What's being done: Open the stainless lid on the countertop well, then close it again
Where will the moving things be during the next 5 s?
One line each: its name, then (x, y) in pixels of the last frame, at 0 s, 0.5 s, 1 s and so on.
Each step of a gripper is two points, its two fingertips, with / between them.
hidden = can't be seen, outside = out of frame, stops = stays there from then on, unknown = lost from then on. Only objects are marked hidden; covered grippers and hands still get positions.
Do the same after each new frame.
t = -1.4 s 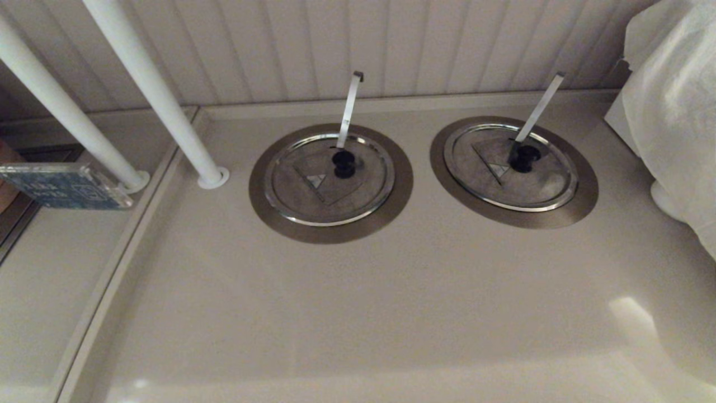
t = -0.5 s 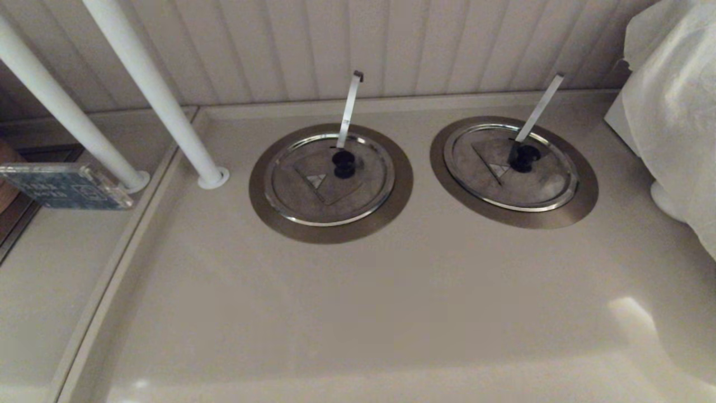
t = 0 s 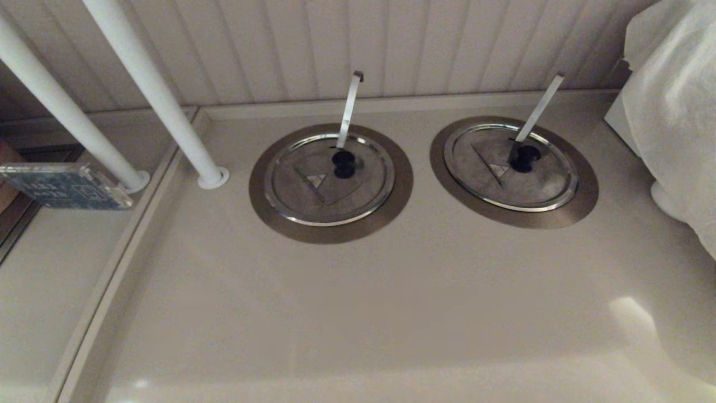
robot's right gripper: outside outside (692, 180)/outside (583, 119)/(637, 119) (547, 110)/(594, 113) (526, 125)/(568, 128) (516, 139)/(556, 141) (511, 146)/(550, 148) (506, 146)/(545, 148) (508, 140)/(547, 142) (500, 138)/(541, 140)

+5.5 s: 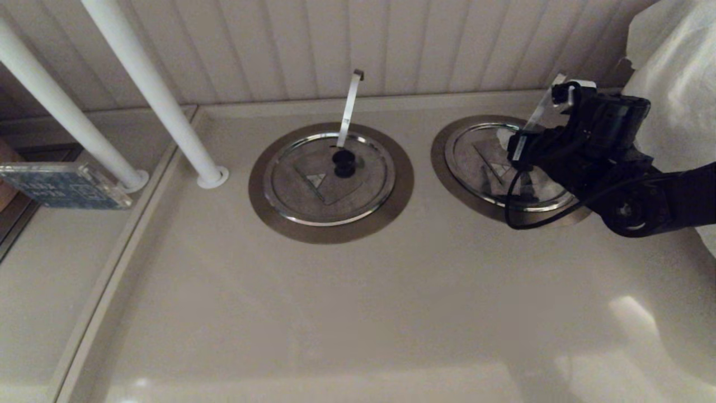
hinged stainless lid with black knob: (516, 163) (516, 163) (516, 163) (516, 163) (516, 163) (516, 163) (516, 163) (515, 161) (513, 156) (510, 151) (506, 148)
robot's right gripper: (510, 133)/(550, 136) (509, 146)/(549, 150) (508, 147)/(547, 151) (507, 142)/(548, 146) (508, 141)/(549, 145) (503, 152)/(542, 155) (502, 147)/(542, 151) (503, 141)/(544, 145) (496, 135)/(537, 139) (487, 133)/(529, 137) (480, 135)/(522, 138)

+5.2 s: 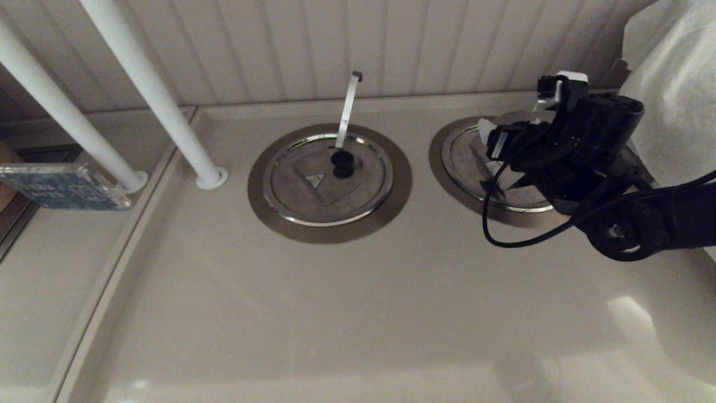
hinged stainless lid with black knob: (503, 147) (489, 147) (478, 151) (470, 157) stops
robot's right gripper: (480, 136)/(522, 139) (464, 143)/(508, 144) (450, 161)/(494, 160) (430, 166)/(477, 162) (452, 140)/(504, 137) (536, 112)/(586, 113) (528, 118)/(570, 122) (510, 125)/(545, 130) (513, 122)/(536, 125) (529, 114)/(531, 114) (547, 102)/(548, 102)

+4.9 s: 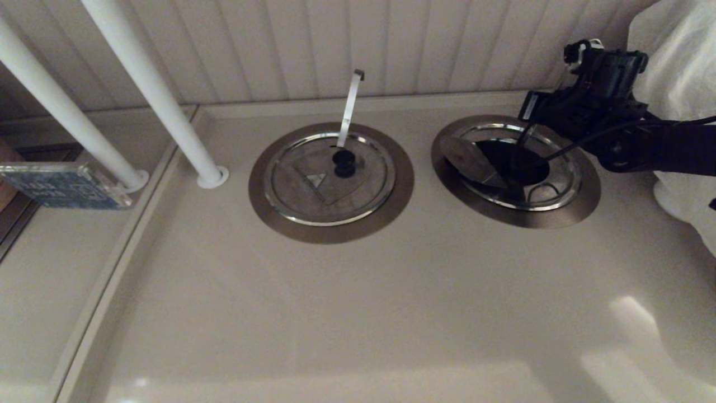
steel ladle with hooked handle: (537, 113) (555, 118) (551, 119) (535, 117) (550, 119) (557, 121) (564, 123) (568, 124) (568, 125) (568, 125) (552, 124)
robot's right gripper: (541, 102)/(543, 102) (555, 99)/(557, 99) (548, 103)/(550, 103) (523, 99)/(525, 100) (542, 102)/(544, 102) (551, 95)/(552, 95) (527, 100)/(529, 100) (565, 103)/(566, 104) (532, 99)/(534, 99) (554, 107)/(555, 107) (555, 101)/(556, 101)

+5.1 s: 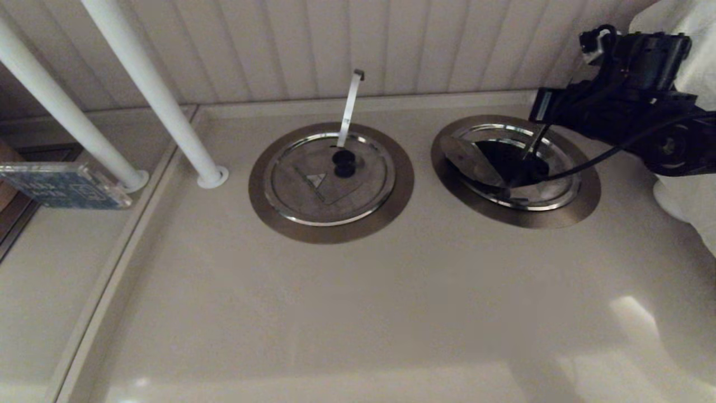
steel ladle with hooked handle: (547, 123) (546, 127) (555, 125) (549, 123) (540, 122) (533, 121) stops
robot's right gripper: (543, 100)/(544, 100) (530, 112)/(532, 112) (551, 111)/(553, 112) (537, 107)/(538, 107) (520, 102)/(547, 104) (513, 120)/(554, 121) (538, 123)/(593, 120) (526, 191)/(580, 152) (511, 226)/(555, 171) (476, 205)/(516, 156) (463, 189)/(503, 145)

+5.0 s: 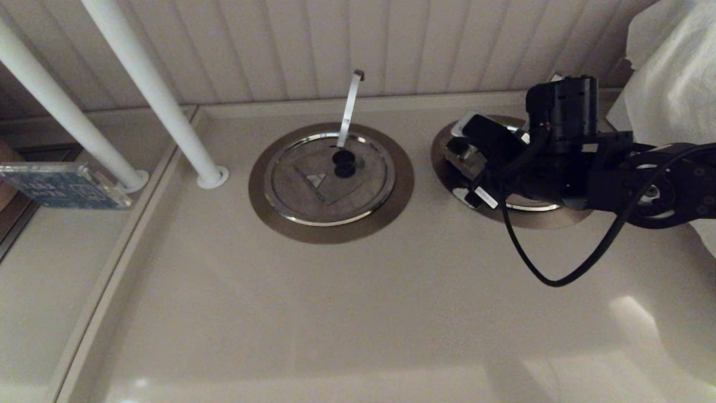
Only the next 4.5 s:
hinged stainless lid with black knob: (471, 161) (472, 158) (481, 151) (499, 149) (516, 163) stops
robot's right gripper: (463, 189)/(503, 145) (470, 178)/(511, 135) (480, 164)/(525, 122) (509, 149)/(557, 107) (535, 141)/(588, 99) (550, 129)/(612, 105) (667, 180)/(682, 177) (710, 224)/(711, 224) outside outside

